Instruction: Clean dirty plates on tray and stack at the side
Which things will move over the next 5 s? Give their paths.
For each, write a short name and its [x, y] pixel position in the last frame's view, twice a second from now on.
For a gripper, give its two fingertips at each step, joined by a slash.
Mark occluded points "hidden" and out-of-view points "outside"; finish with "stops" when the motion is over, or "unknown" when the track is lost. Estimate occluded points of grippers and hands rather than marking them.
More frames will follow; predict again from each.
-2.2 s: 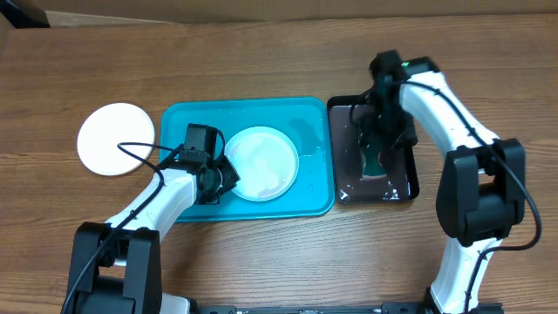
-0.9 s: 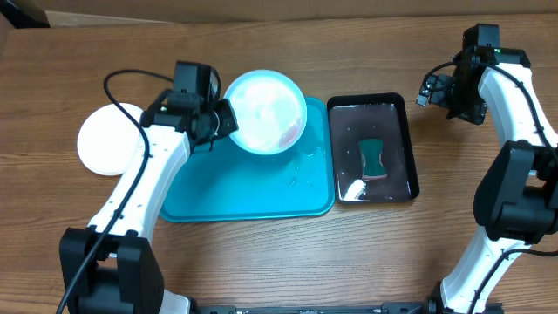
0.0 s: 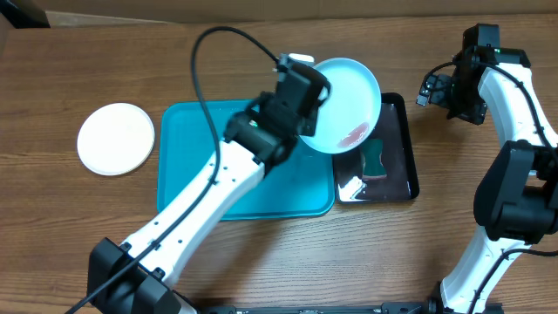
light blue plate: [338, 106] [364, 116] [371, 101] [380, 100] [360, 114] [297, 115] [187, 112] [97, 151] [118, 132] [123, 128] [122, 129]
white plate: [116, 139] [116, 139] [116, 139] [116, 139] [116, 139] [116, 139] [116, 139] [116, 139] [119, 138] [123, 130] hidden
robot's left gripper: [297, 103]/[297, 103] [323, 112]/[323, 112] [337, 102]/[338, 102] [344, 101]/[344, 101] [330, 108]/[330, 108] [259, 120]/[259, 120] [157, 129]/[157, 129] [73, 183]/[73, 182] [88, 158]/[88, 158] [81, 166]/[102, 144] [143, 139]/[172, 120]

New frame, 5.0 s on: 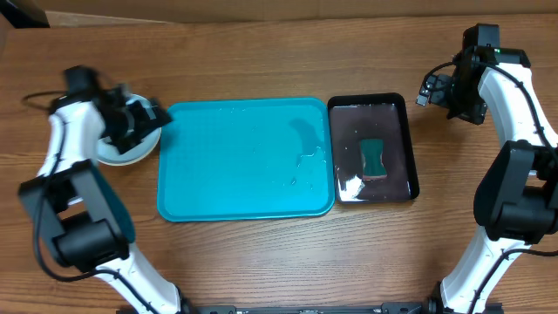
robot's left gripper: [143, 139]/[172, 120] [184, 147]/[217, 132] [203, 143]/[236, 132] stops
robot's right gripper: [421, 109]/[461, 121] [421, 109]/[461, 121] [421, 109]/[461, 121] [404, 99]/[446, 107] [375, 73]/[434, 63] [467, 135]/[542, 122] [422, 168]/[481, 150] [402, 172]/[451, 160] [390, 185]/[437, 171] stops

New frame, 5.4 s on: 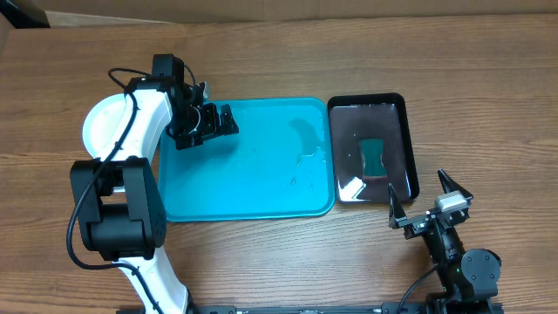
robot's left gripper: [202, 143]/[236, 132] [197, 101]/[242, 100] [145, 134]/[207, 142] [117, 194]/[181, 197] [105, 180]/[172, 190] [143, 169]/[193, 174] [160, 180]/[205, 180] [161, 184]/[207, 186] stops

